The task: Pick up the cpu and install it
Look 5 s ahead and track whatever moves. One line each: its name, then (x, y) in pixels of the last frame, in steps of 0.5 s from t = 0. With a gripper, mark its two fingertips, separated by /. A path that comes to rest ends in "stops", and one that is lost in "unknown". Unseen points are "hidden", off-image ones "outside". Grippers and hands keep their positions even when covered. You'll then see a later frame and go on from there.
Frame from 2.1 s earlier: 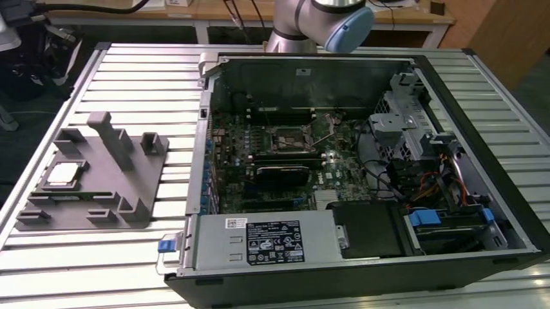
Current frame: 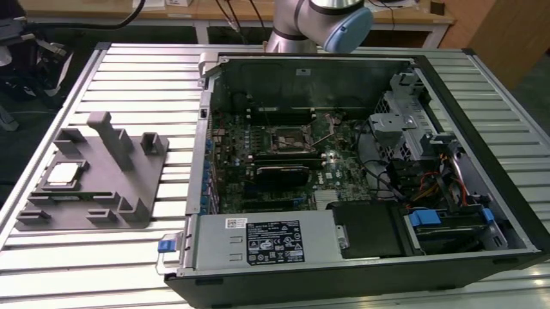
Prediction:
gripper: (58, 105)/(58, 105) (58, 108)/(57, 108) (57, 111)/(57, 111) (56, 114)/(56, 114) (54, 116)/(54, 116) (53, 119)/(53, 119) (53, 122)/(52, 122) (53, 124)/(52, 124) (53, 127)/(52, 127) stops

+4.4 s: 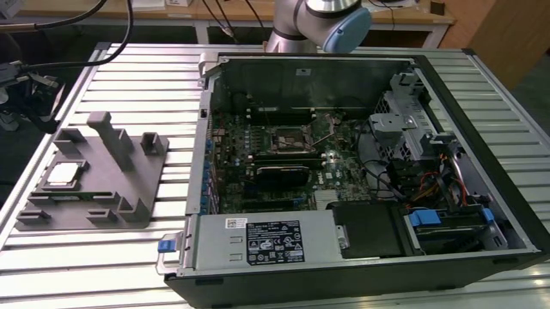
gripper: (53, 128)/(52, 128) (52, 129)/(52, 129) (52, 130)/(51, 130) (51, 130)/(50, 130) (49, 130)/(48, 130) (47, 130)/(46, 130) (45, 130)/(45, 130) stops

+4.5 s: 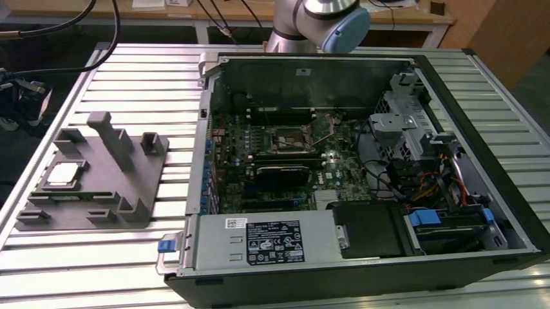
gripper: (42, 132)/(41, 132) (43, 134)/(43, 134) (44, 135)/(43, 135) (44, 136)/(44, 135) (45, 136)/(44, 136) (46, 137)/(45, 137) (47, 139)/(47, 139) stops

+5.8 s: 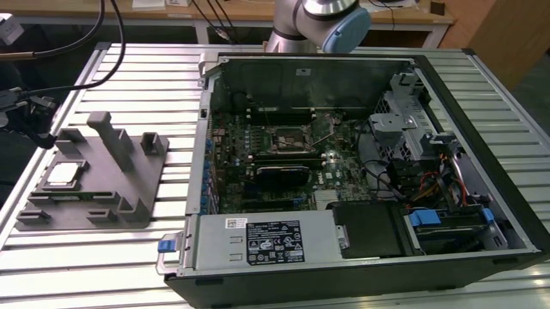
gripper: (50, 144)/(50, 144) (51, 145)/(51, 145) (53, 147)/(53, 147) (55, 149)/(54, 149) (55, 152)/(55, 152) (56, 155)/(56, 155) (56, 158)/(56, 158) (56, 161)/(56, 161) (56, 163)/(56, 163) stops

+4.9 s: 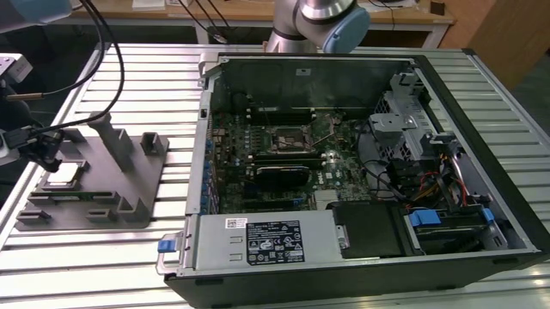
gripper: (56, 167)/(55, 167) (58, 169)/(57, 169) (59, 171)/(59, 171) (61, 171)/(61, 171) (62, 172)/(62, 172) (62, 172)/(62, 172) (65, 172)/(60, 172) (71, 172)/(53, 171) (75, 171)/(48, 171) stops

